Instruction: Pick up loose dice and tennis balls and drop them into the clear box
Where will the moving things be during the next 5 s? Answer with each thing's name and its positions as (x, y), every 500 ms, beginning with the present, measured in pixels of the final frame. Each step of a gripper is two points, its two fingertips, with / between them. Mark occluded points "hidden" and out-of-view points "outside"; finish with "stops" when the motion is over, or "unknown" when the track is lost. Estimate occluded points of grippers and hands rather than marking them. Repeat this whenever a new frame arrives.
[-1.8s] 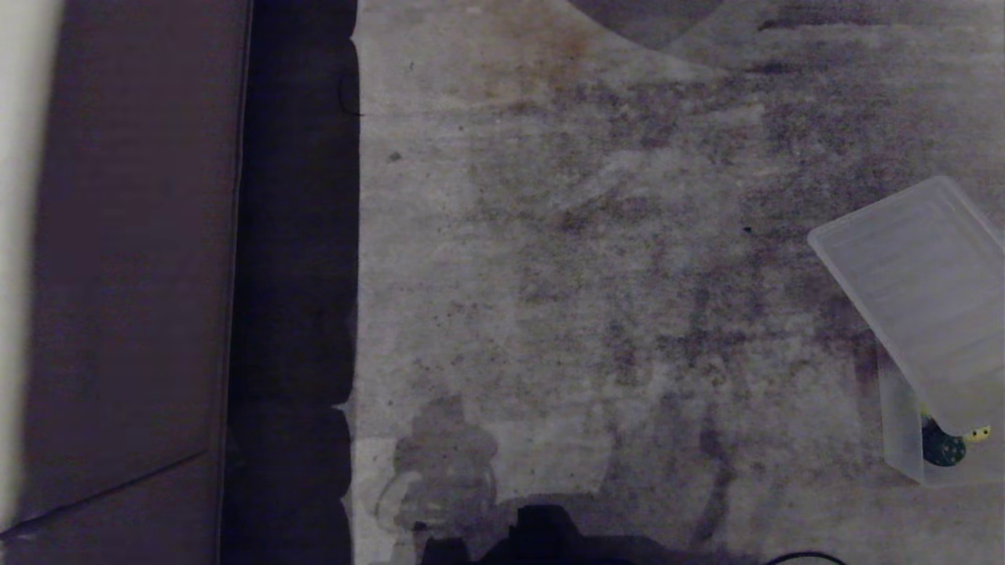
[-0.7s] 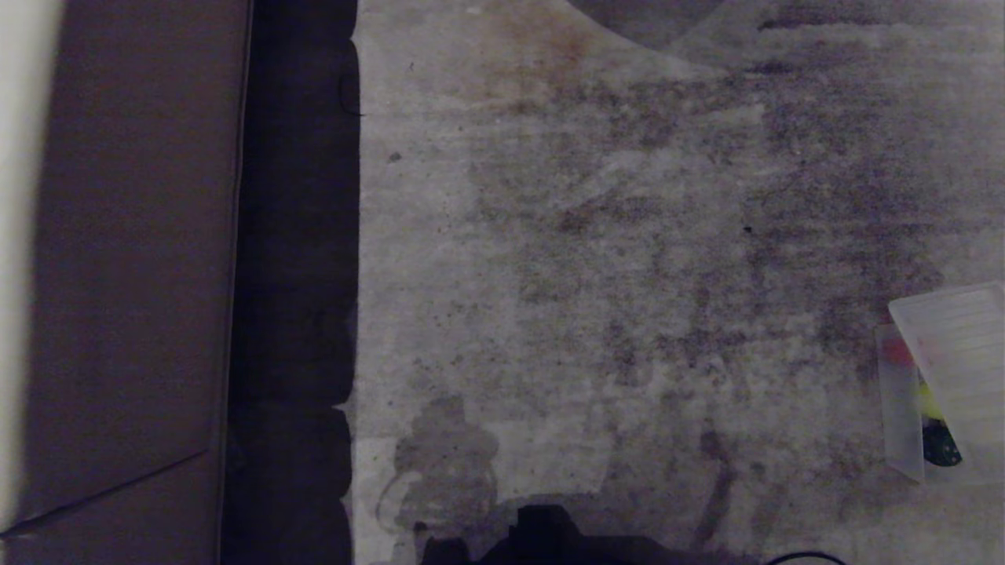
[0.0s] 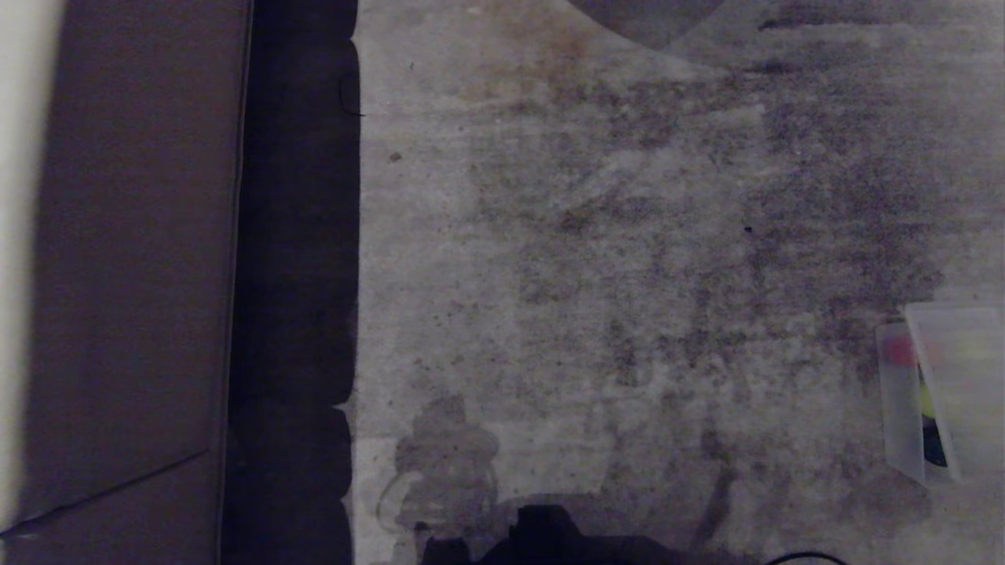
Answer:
translucent plastic lid: (988, 391) (989, 399) (980, 405) stops
robot's right gripper: outside outside outside (1003, 500)/outside (1003, 485)/outside (1003, 476)/outside outside outside outside outside outside

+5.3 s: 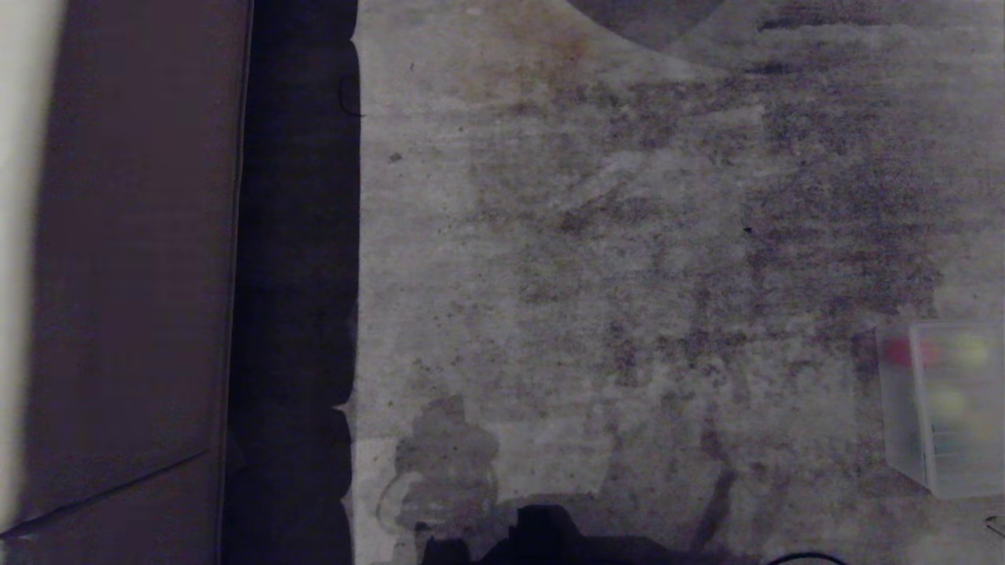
robot's right gripper: outside (976, 508)/(977, 509) (962, 500)/(963, 501) (996, 519)/(997, 520) (988, 506)/(989, 508) (945, 462)/(946, 462) (916, 426)/(917, 427) (932, 446)/(933, 447) (950, 561)/(952, 561) outside outside

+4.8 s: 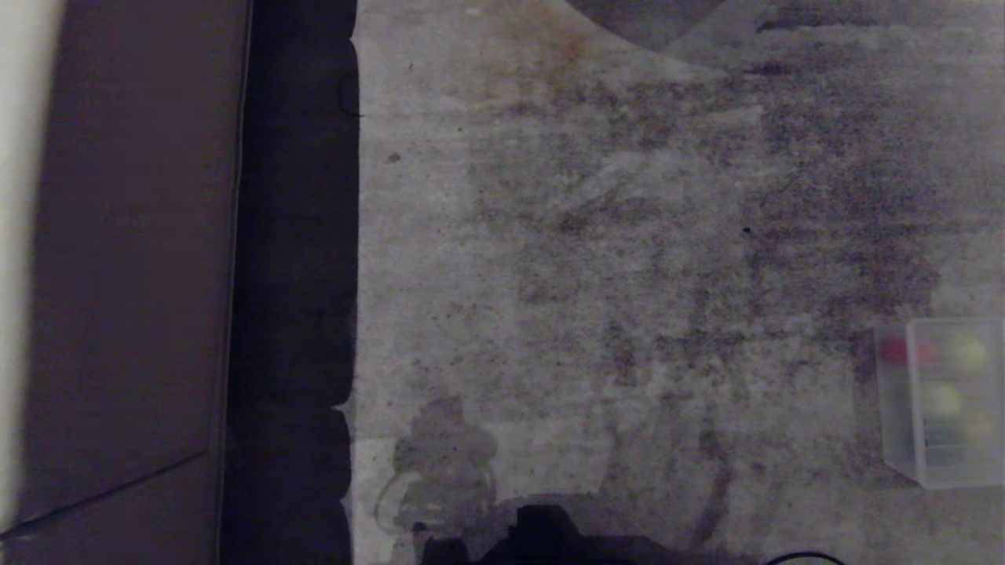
translucent plastic lid: (970, 402) (970, 402) (970, 402) (969, 402) (953, 413) (933, 428) (913, 442) (899, 458) (889, 475) (881, 496) (875, 516)

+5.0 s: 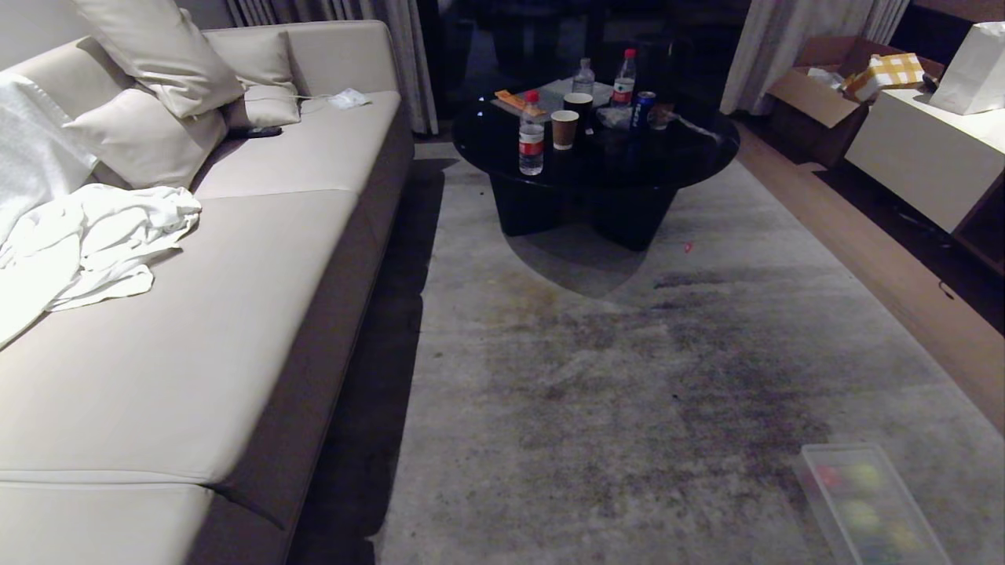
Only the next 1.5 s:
translucent plastic lid: (875, 516) (869, 539) (866, 549) (863, 556)

